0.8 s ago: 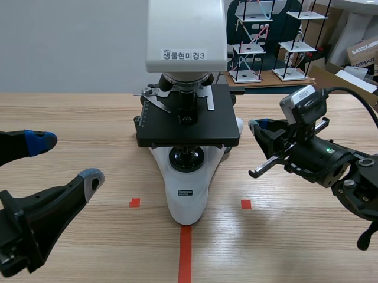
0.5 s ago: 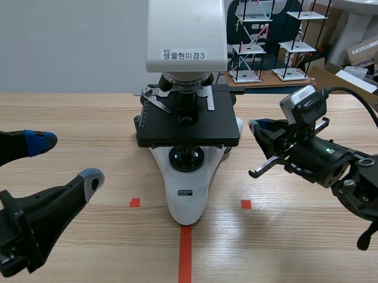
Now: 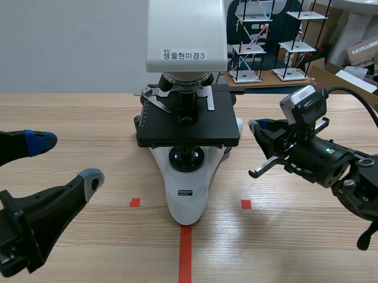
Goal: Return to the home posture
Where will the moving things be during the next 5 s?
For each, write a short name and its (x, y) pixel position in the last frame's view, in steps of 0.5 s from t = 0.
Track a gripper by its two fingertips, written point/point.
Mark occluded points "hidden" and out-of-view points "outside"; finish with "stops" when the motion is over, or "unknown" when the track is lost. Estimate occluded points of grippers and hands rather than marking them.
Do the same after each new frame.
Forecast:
robot's right gripper: (255, 121)/(255, 121) (255, 121)/(255, 121) (254, 123)/(256, 122) (252, 171)/(286, 143) (260, 224)/(307, 166) (264, 225)/(313, 164) (261, 232)/(307, 169) stops

